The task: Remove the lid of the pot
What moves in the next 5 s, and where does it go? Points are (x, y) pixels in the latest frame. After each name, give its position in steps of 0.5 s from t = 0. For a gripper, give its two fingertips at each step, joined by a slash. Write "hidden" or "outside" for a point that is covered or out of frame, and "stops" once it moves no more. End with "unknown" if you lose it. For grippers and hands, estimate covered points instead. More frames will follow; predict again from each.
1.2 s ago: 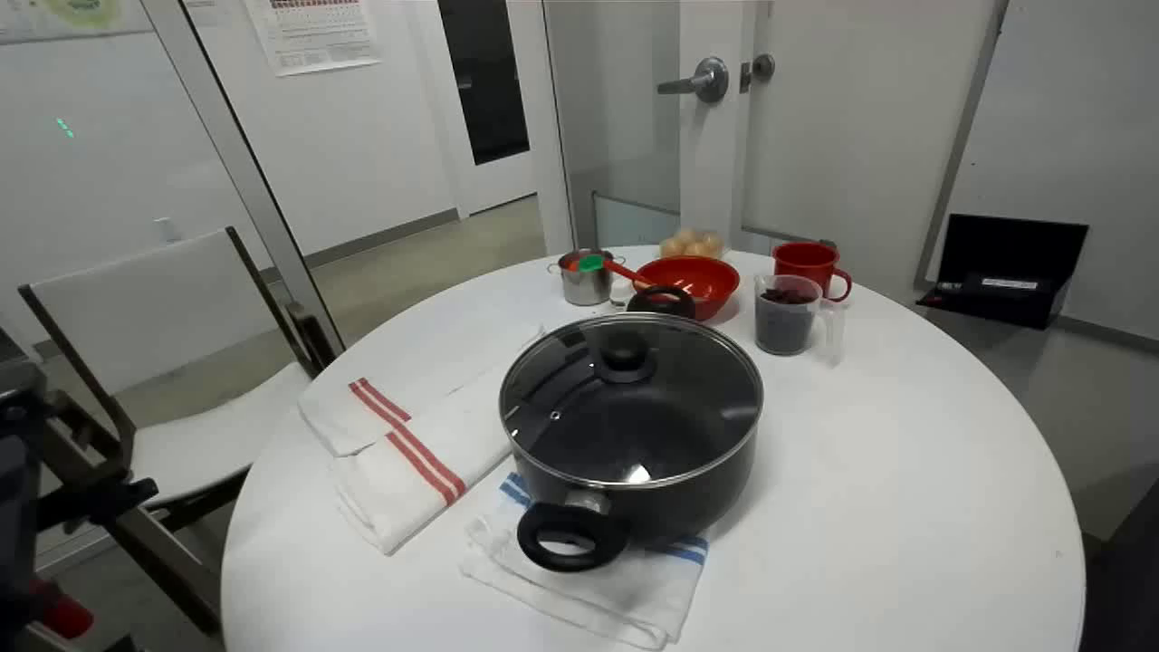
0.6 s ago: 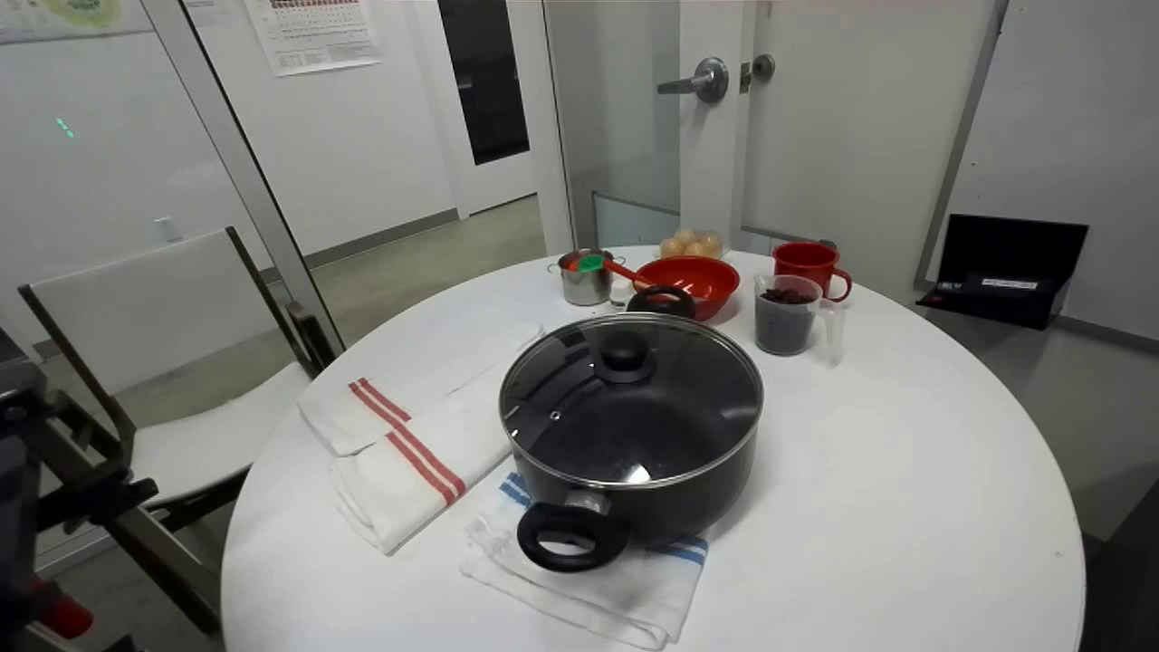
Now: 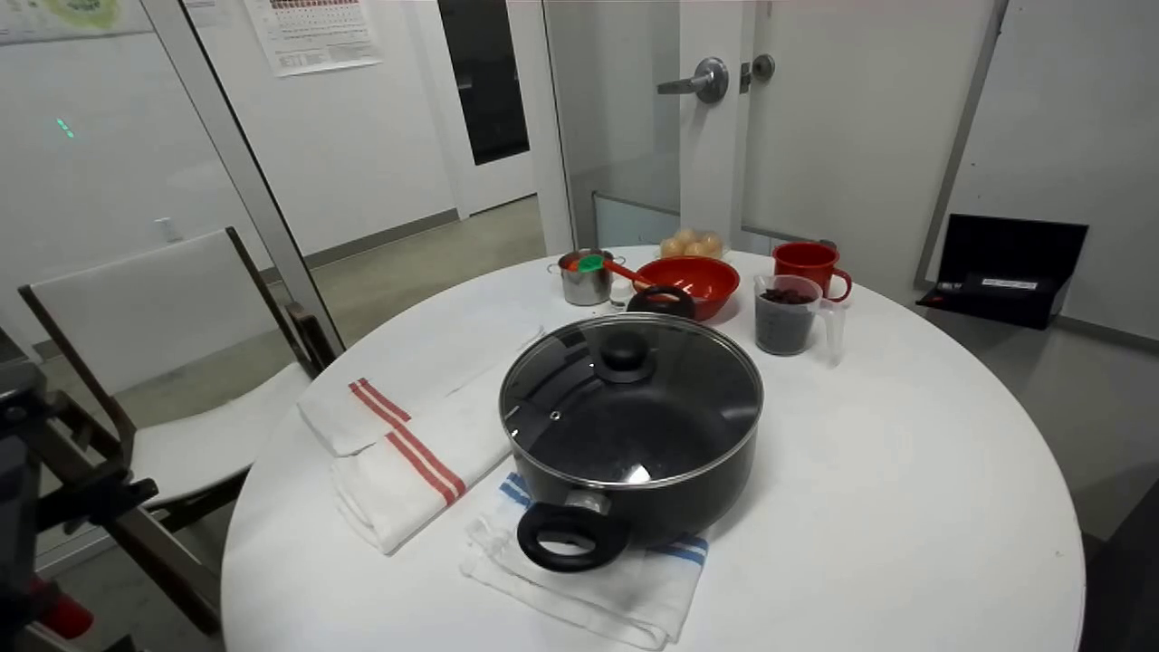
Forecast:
glass pot lid with black knob: (630, 398) (630, 398) (630, 398) (630, 398) (630, 398) (630, 398) (630, 398) (630, 398) (630, 398) (632, 398) (611, 368)
gripper: outside outside/(155, 16) (362, 105)/(353, 121) (547, 206)/(498, 196) (610, 266)/(554, 245) (615, 322)/(562, 294) (627, 353)/(572, 321) (644, 364)/(587, 328) (643, 366)/(598, 335) (635, 364)/(605, 343) (637, 356)/(608, 335)

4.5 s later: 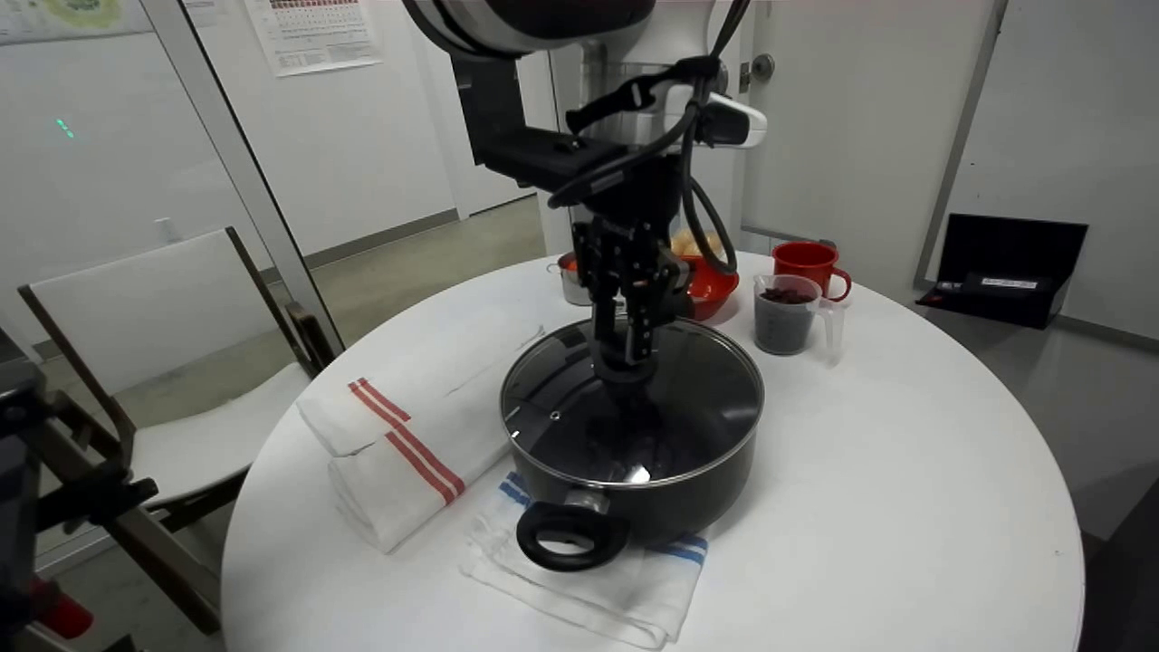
glass pot lid with black knob: (632, 398) (610, 366) (588, 333) (562, 298) (506, 282) (453, 269) (445, 280) (440, 293) (426, 326) (433, 346) (443, 367)
gripper: (635, 364)/(605, 343) (638, 353)/(608, 333) (633, 306)/(602, 289) (569, 255)/(540, 243) (497, 219)/(468, 213) (460, 227)/(431, 223) (453, 244)/(424, 239) (453, 251)/(425, 246) (440, 291)/(412, 284) (442, 311)/(415, 303) (454, 340)/(426, 332)

